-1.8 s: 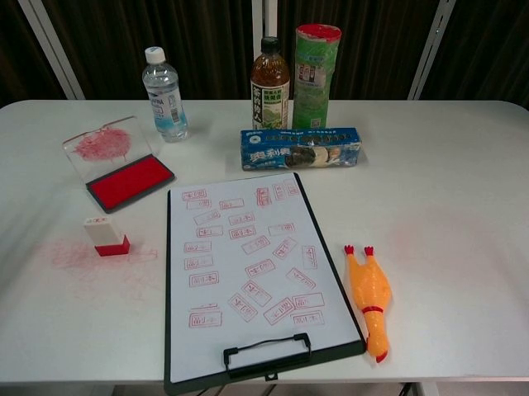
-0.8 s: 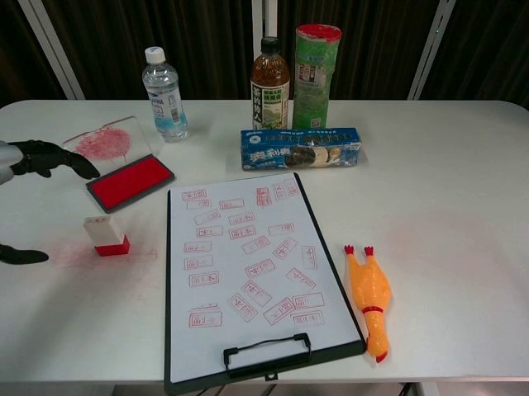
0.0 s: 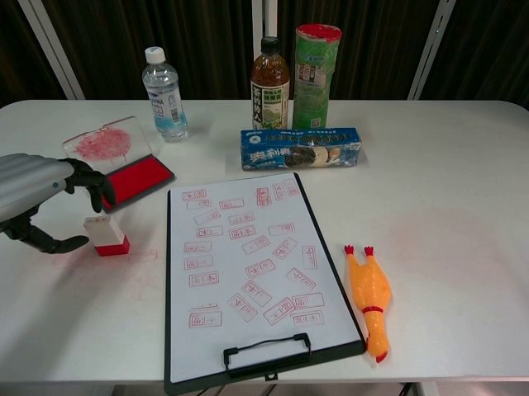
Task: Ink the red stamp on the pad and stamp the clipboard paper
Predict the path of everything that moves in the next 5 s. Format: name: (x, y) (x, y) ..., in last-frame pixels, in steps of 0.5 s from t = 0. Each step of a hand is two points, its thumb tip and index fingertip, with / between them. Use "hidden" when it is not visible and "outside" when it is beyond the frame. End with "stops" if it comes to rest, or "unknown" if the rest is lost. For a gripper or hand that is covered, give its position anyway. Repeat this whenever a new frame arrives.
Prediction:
white and red stamp: (107, 236) (106, 235) (106, 234) (106, 234) (106, 233) (106, 232) (106, 227) (110, 212) (129, 181) (136, 169) (132, 168)
silver and black robot hand: (87, 239)/(98, 210) (97, 235)/(102, 213) (100, 234)/(100, 215) (103, 234)/(102, 217) (102, 234)/(104, 218) (102, 234)/(103, 218) (103, 228)/(102, 212) (108, 212)/(103, 196) (127, 180)/(122, 164) (135, 167)/(129, 152) (133, 166)/(125, 153)

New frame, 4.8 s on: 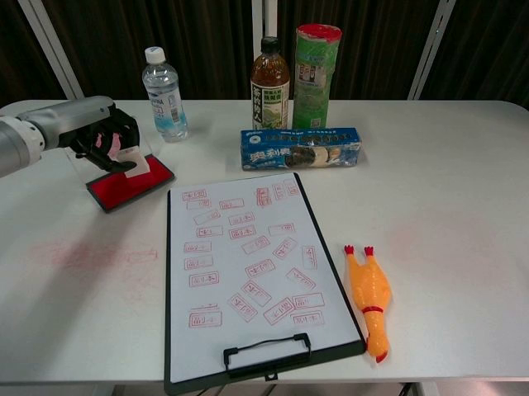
white and red stamp: (135, 167) (129, 170) (131, 171) (135, 169) (155, 169) (226, 202) (276, 193) (274, 198) stops
silver and black robot hand: (135, 164)/(127, 151) (130, 169)/(122, 155) (131, 170)/(122, 156) (135, 168)/(125, 153) (154, 169)/(144, 153) (225, 202)/(214, 183) (278, 193)/(265, 175) (276, 198)/(264, 180) (275, 201)/(262, 182) (273, 203)/(260, 183) (271, 203)/(258, 184)

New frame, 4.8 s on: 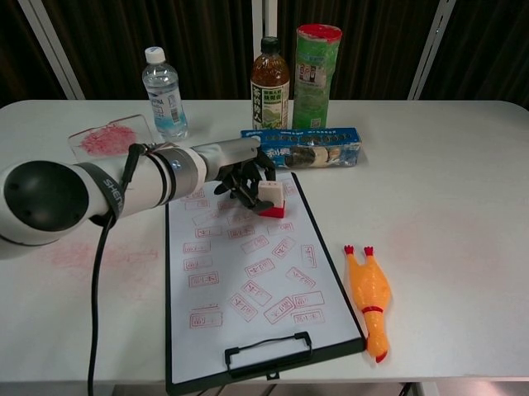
white and red stamp: (271, 199) (270, 197) (239, 186) (162, 176) (84, 218) (72, 237) (72, 241) (71, 240) (74, 233) stops
silver and black robot hand: (272, 205)/(259, 185) (270, 202)/(257, 182) (240, 191)/(226, 170) (163, 182)/(148, 159) (85, 224)/(73, 200) (73, 243)/(63, 221) (72, 247)/(62, 225) (70, 247)/(64, 224) (63, 238)/(64, 217) (60, 240)/(66, 218) (53, 236)/(68, 218)

